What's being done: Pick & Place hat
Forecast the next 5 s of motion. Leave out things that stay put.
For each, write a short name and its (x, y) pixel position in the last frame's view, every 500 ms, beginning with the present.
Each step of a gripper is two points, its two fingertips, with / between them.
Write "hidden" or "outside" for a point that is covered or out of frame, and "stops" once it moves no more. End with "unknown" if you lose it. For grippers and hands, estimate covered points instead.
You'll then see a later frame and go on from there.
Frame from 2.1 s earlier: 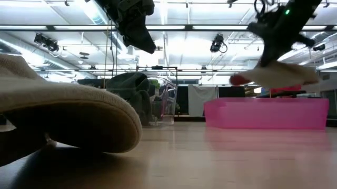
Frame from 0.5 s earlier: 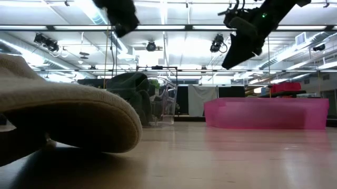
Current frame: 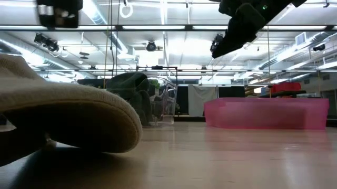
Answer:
beige baseball cap: (59, 111) (59, 111) (61, 113) (78, 107) (105, 95) (132, 82) (164, 81) (174, 80) (179, 74) (186, 69) (196, 72)
robot's left gripper: (78, 11)/outside (28, 68)/(43, 31) outside/(4, 101) (1, 118)/outside (56, 79)/(55, 79) (132, 53)/(131, 54) (168, 57)/(167, 58) (190, 53)/(189, 54) (198, 50)/(197, 51) (197, 52)/(196, 53) (191, 54)/(190, 58)
robot's right gripper: (212, 55)/(212, 57) (203, 59)/(200, 59) (189, 54)/(182, 51) (186, 48)/(179, 45) (191, 45)/(180, 43) (213, 7)/(187, 13) (193, 37)/(181, 42) (195, 48)/(184, 48) (203, 62)/(197, 63) (202, 63)/(202, 63) (200, 68)/(200, 68)

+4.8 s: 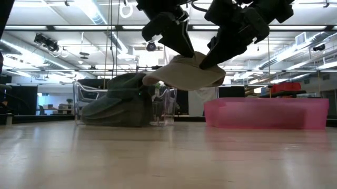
beige baseball cap: (187, 72) (209, 71) (256, 82) (253, 101) stops
beige baseball cap: hidden hidden hidden hidden hidden hidden hidden hidden hidden (264, 72) (274, 72)
robot's left gripper: (194, 55)/(193, 57) (178, 42)/(181, 45) (170, 25)/(173, 25) (168, 30)/(171, 31) (166, 33)/(170, 34) (166, 33)/(170, 34) (173, 38)/(175, 36) (177, 34)/(178, 29) stops
robot's right gripper: (201, 67)/(200, 67) (213, 63)/(214, 64) (255, 76)/(256, 76) (248, 99)/(249, 99) (248, 88)/(250, 90) (293, 42)/(289, 55) outside outside outside (287, 36)/(288, 37) (265, 40)/(265, 40)

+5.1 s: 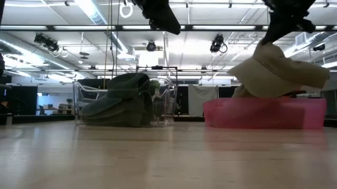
beige baseball cap: (254, 100) (254, 102) (254, 103) (254, 104) (253, 104) (251, 104) (249, 104) stops
beige baseball cap: (276, 72) (275, 88) (275, 92) (275, 95) (273, 96) (271, 95) (268, 95) stops
robot's left gripper: (179, 33)/(180, 29) (179, 34)/(180, 30) (178, 36)/(179, 32) (177, 37)/(178, 33) (176, 38)/(177, 34) (167, 9)/(167, 3) (133, 11)/(132, 5) (110, 27)/(107, 22) (96, 39)/(93, 36) (94, 54)/(90, 53) (93, 61)/(89, 58)
robot's right gripper: (264, 44)/(264, 44) (253, 70)/(253, 70) (256, 74)/(259, 72) (242, 69)/(245, 69) (245, 104)/(245, 104) (234, 47)/(234, 47) (251, 10)/(251, 10) (269, 15)/(269, 15) (264, 33)/(264, 34) (263, 44)/(263, 44) (263, 45)/(263, 46)

